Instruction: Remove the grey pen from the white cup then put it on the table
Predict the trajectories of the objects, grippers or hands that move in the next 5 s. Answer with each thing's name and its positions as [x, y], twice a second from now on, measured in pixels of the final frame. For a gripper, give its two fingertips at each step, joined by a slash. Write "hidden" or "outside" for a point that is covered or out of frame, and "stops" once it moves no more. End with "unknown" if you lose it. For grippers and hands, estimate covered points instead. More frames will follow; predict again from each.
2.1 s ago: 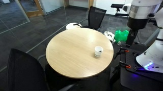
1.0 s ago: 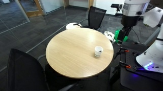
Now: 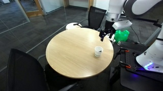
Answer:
gripper: [109, 38]/[102, 41] [109, 43]/[101, 45] [108, 46]/[101, 48] [108, 46]/[101, 48] [108, 46]/[100, 48] [105, 48]/[98, 49] [104, 49]/[99, 50] [103, 50]/[100, 51] [103, 51]/[100, 51] stops

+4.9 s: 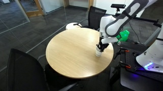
grey pen: [100, 52] [99, 51] [99, 48] [101, 44] [99, 38] [94, 34] [92, 33] [91, 32] [90, 34] [88, 37] [87, 42]
gripper: [102, 51]/[101, 52] [101, 50]/[100, 51] [102, 48]/[101, 48] [105, 44]/[104, 44] [102, 39]/[101, 39] [96, 34]/[95, 34] [94, 34]/[92, 34] [93, 32]/[92, 32] [90, 35]/[89, 34] [88, 39]/[87, 39] [87, 41]/[86, 41]

